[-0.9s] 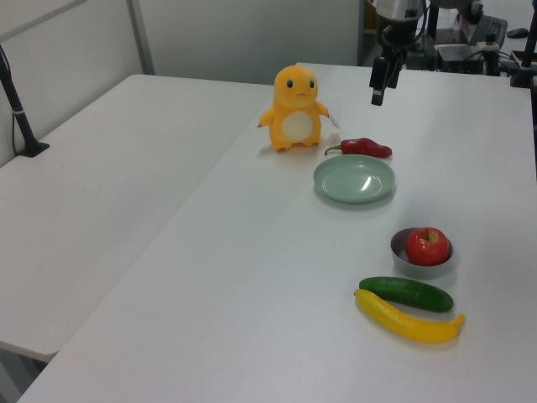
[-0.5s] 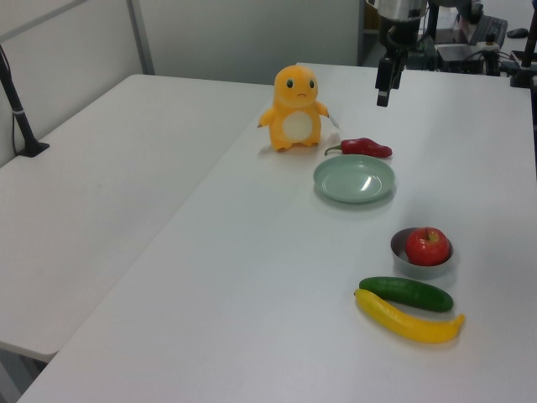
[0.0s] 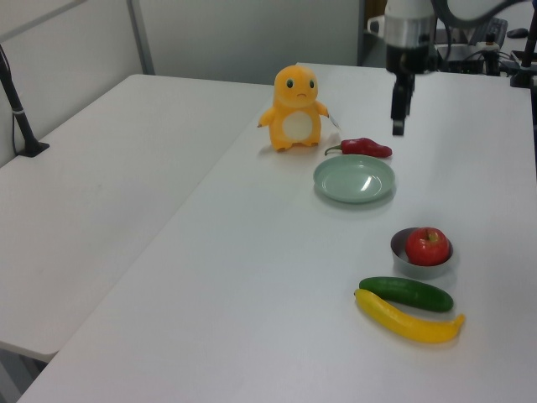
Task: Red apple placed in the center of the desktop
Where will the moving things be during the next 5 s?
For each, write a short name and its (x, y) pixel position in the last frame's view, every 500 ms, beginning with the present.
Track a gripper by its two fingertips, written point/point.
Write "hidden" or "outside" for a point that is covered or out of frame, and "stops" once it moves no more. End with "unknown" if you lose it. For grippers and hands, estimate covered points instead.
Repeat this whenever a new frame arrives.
red apple: (427, 247) (427, 247) (427, 247) (427, 247) (427, 247) (426, 246) (425, 245) (429, 226) (412, 192) (376, 197) (361, 211)
gripper: (404, 115)/(397, 134) (425, 163)/(429, 187) (429, 177)/(449, 199) (431, 191)/(454, 213) (424, 217)/(447, 240) (417, 225)/(438, 247) (418, 228)/(435, 245) (414, 218)/(431, 235) (411, 169)/(426, 184) (368, 184)/(368, 200) (364, 193)/(359, 209)

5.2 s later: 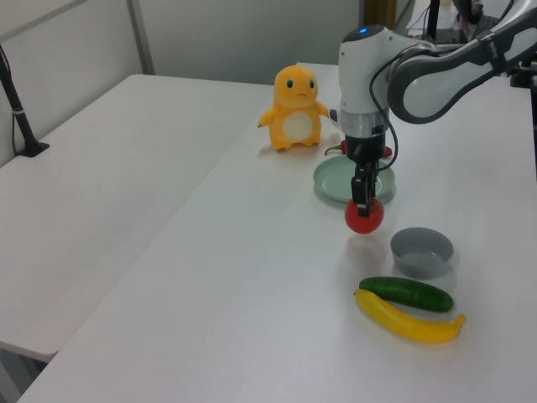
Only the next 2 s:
gripper: (370, 198)/(363, 214) (374, 195)/(369, 210) (375, 193)/(369, 215) (360, 154)/(350, 173) (384, 73)/(368, 85)

